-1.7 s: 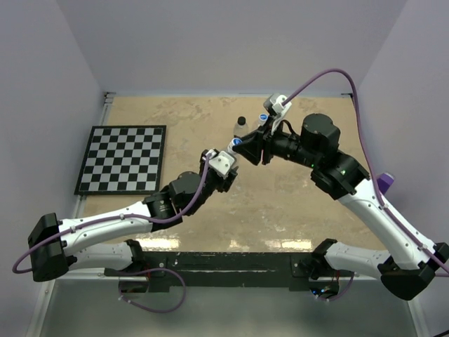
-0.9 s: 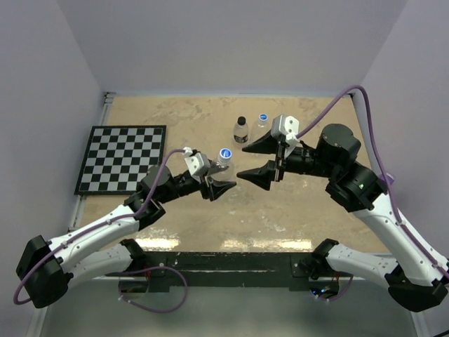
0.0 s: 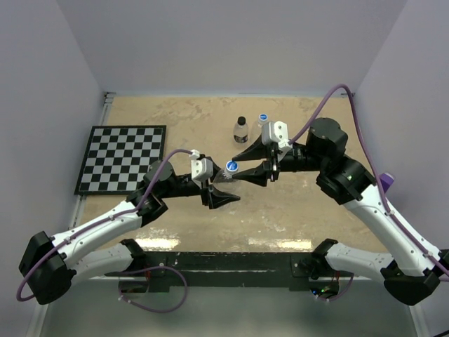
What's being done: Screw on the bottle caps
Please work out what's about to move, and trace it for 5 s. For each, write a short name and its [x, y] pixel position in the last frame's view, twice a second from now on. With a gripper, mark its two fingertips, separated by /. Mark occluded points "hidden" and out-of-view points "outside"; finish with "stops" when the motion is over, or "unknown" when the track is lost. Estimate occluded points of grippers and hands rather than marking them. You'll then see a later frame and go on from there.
clear plastic bottle: [226, 183] [225, 182] [225, 181] [225, 177] [225, 175] [226, 177] [226, 178] [226, 180] [226, 178] [225, 176] [227, 168]
blue and white bottle cap: [232, 166] [232, 165] [231, 164] [231, 159] [233, 159] [237, 163] [237, 164] [236, 165] [235, 162] [234, 161] [234, 153]
robot's left gripper: [237, 179]/[240, 196] [236, 180]/[239, 197] [235, 180]/[237, 196] [232, 174]/[237, 190] [232, 172]/[237, 188] [233, 172]/[237, 190] [233, 174]/[236, 191] [233, 175]/[236, 192] [234, 175]/[237, 191] [233, 174]/[238, 190] [230, 163]/[239, 178]
robot's right gripper: [232, 175]/[232, 160] [232, 169]/[233, 158] [233, 168]/[233, 161] [233, 166]/[233, 160] [235, 172]/[236, 154] [235, 176]/[236, 157] [236, 173]/[236, 157] [235, 170]/[235, 160] [234, 167]/[234, 157] [232, 167]/[232, 157] [231, 157]/[233, 148]

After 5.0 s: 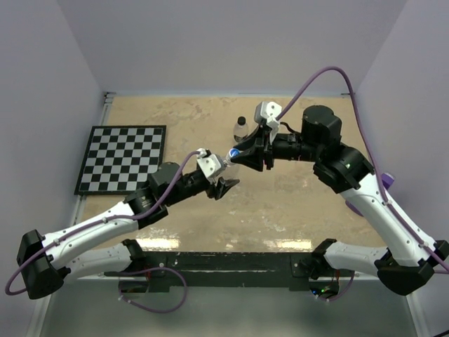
clear plastic bottle: [227, 168] [229, 163] [231, 157] [231, 161] [228, 172] [227, 178] [227, 175] [228, 169] [230, 164] [231, 162] [229, 157]
blue and white bottle cap: [234, 153] [234, 147] [234, 141] [235, 144] [234, 155] [232, 161] [233, 160] [235, 154] [236, 149] [236, 146] [232, 141]
robot's left gripper: [230, 164]/[239, 179] [227, 157]/[240, 170] [225, 152]/[240, 162] [232, 156]/[244, 169] [234, 169]/[241, 183] [235, 175]/[241, 191] [232, 170]/[238, 186] [232, 163]/[241, 178] [230, 160]/[240, 174] [228, 157]/[241, 170] [229, 151]/[242, 164]
robot's right gripper: [231, 158]/[233, 149] [231, 150]/[235, 143] [231, 144]/[235, 138] [232, 148]/[236, 140] [231, 158]/[233, 150] [232, 165]/[233, 157] [231, 164]/[232, 156] [233, 158]/[235, 150] [233, 153]/[236, 146] [233, 149]/[236, 143] [230, 155]/[237, 143]

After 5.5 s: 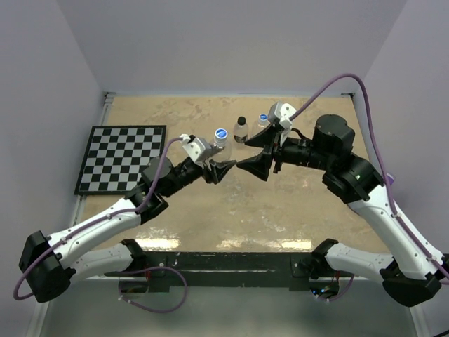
clear plastic bottle: [220, 150] [226, 179] [226, 181] [226, 182] [226, 181] [229, 174] [228, 176] [227, 178] [226, 180] [227, 182] [227, 184]
blue and white bottle cap: [221, 134] [229, 161] [231, 163] [232, 164] [232, 163] [236, 157] [234, 160] [233, 162] [232, 164] [233, 166] [235, 168]
robot's left gripper: [225, 147]/[236, 161] [234, 174]/[237, 191] [236, 177]/[237, 194] [237, 178]/[237, 195] [237, 177]/[238, 194] [235, 168]/[242, 184] [227, 163]/[238, 176] [223, 157]/[232, 171] [233, 177]/[237, 194] [237, 179]/[239, 197] [238, 181]/[240, 198]
robot's right gripper: [237, 163]/[245, 142] [240, 172]/[241, 147] [235, 175]/[233, 153] [232, 173]/[231, 156] [232, 169]/[231, 158] [234, 162]/[235, 153] [233, 157]/[237, 148] [236, 162]/[243, 142] [235, 166]/[237, 144] [236, 177]/[234, 158] [234, 174]/[232, 158]

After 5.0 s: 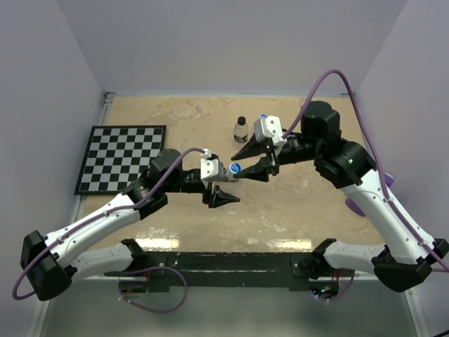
clear plastic bottle: [227, 184] [228, 182] [231, 169] [229, 167] [226, 164] [225, 164] [228, 179] [229, 186] [229, 185] [231, 171] [230, 158]
blue and white bottle cap: [235, 168] [235, 166] [236, 153] [233, 150] [230, 147] [227, 147] [231, 162] [233, 170] [233, 168] [234, 155] [231, 142]
robot's left gripper: [239, 181]/[240, 198] [238, 178]/[240, 195] [232, 167]/[242, 182] [232, 159]/[245, 171] [232, 157]/[245, 168] [232, 164]/[240, 179] [240, 180]/[241, 198] [242, 181]/[242, 200] [243, 181]/[243, 199] [237, 167]/[245, 183] [229, 157]/[242, 168]
robot's right gripper: [234, 174]/[232, 158] [234, 171]/[232, 161] [234, 160]/[235, 151] [234, 150]/[238, 143] [231, 155]/[240, 142] [236, 165]/[243, 144] [234, 177]/[235, 155] [229, 179]/[228, 161] [229, 174]/[229, 163] [228, 161]/[230, 151] [225, 146]/[230, 139]

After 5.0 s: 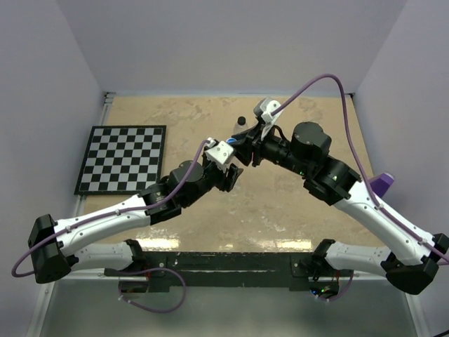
clear plastic bottle: [230, 159] [224, 153] [226, 172] [227, 186] [227, 191] [226, 192] [227, 190] [227, 190] [227, 188] [227, 169] [228, 159]
blue and white bottle cap: [232, 142] [226, 136] [230, 156] [234, 171] [233, 175] [233, 176] [234, 175] [234, 174] [233, 173] [232, 153] [232, 143]
robot's left gripper: [229, 157]/[242, 168] [228, 153]/[241, 164] [234, 170]/[239, 186] [240, 185]/[238, 203] [240, 189]/[237, 207] [239, 191]/[236, 209] [239, 188]/[237, 206] [239, 187]/[237, 205] [238, 183]/[237, 202] [227, 164]/[237, 179] [223, 156]/[237, 167]
robot's right gripper: [225, 146]/[230, 139] [226, 155]/[240, 138] [236, 175]/[241, 149] [238, 186]/[236, 164] [234, 185]/[233, 167] [231, 180]/[230, 174] [233, 184]/[231, 167] [233, 181]/[232, 165] [231, 178]/[231, 167] [227, 158]/[231, 150] [226, 149]/[233, 140]

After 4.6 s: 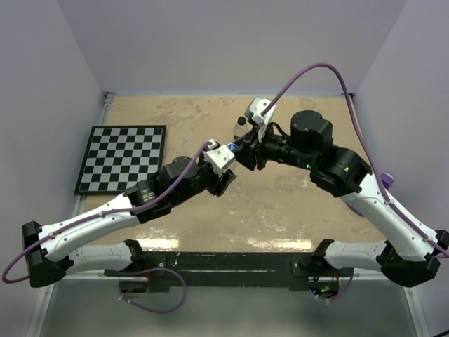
clear plastic bottle: [227, 164] [228, 160] [223, 168] [225, 184] [225, 186] [223, 177] [223, 161] [220, 155] [218, 161] [222, 176] [224, 181]
blue and white bottle cap: [232, 147] [231, 144] [228, 152] [232, 168] [232, 169] [230, 161] [227, 144] [222, 138] [221, 145] [228, 160] [231, 165]
robot's left gripper: [224, 161]/[236, 175] [225, 156]/[239, 168] [232, 165]/[237, 182] [237, 181]/[236, 199] [237, 182]/[236, 200] [232, 174]/[234, 192] [216, 158]/[230, 169] [214, 148]/[228, 158] [227, 169]/[231, 185] [234, 179]/[234, 196] [236, 180]/[234, 197]
robot's right gripper: [226, 154]/[230, 146] [226, 151]/[238, 138] [233, 173]/[240, 150] [234, 179]/[234, 158] [230, 180]/[229, 163] [227, 168]/[228, 158] [221, 148]/[227, 142] [225, 154]/[238, 139] [239, 163]/[243, 143] [235, 174]/[234, 154] [234, 173]/[231, 154]

